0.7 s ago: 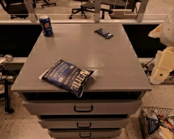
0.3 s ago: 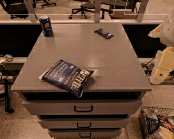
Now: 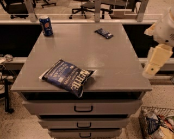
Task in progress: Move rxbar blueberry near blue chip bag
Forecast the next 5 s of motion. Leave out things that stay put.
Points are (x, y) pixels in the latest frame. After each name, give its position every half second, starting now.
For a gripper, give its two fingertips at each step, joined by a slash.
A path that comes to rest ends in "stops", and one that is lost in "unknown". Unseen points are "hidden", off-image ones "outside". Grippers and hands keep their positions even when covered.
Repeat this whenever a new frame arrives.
cream two-finger robot gripper: (146, 76)/(145, 33) (131, 63)/(137, 26) (123, 56)/(133, 23) (118, 51)/(130, 20) (108, 45)/(122, 19) (99, 38)/(115, 18) (97, 36)/(112, 21) (96, 36)/(110, 22) (96, 36)/(109, 24) (98, 36)/(106, 26) (100, 34)/(103, 30)

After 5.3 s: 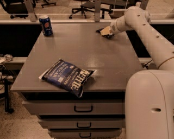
dark blue RXBAR snack bar: (105, 33) (106, 29) (107, 22) (105, 28) (103, 34) (102, 41) (101, 50) (101, 57) (101, 63) (101, 63) (102, 67)
cream two-finger robot gripper: (101, 34)/(104, 30) (102, 30)/(105, 25) (103, 23)/(105, 19) (101, 30)/(104, 24) (100, 36)/(103, 30) (99, 44)/(102, 36) (99, 53)/(101, 45) (99, 61)/(100, 52) (99, 66)/(99, 56) (100, 67)/(100, 54) (104, 72)/(102, 48)

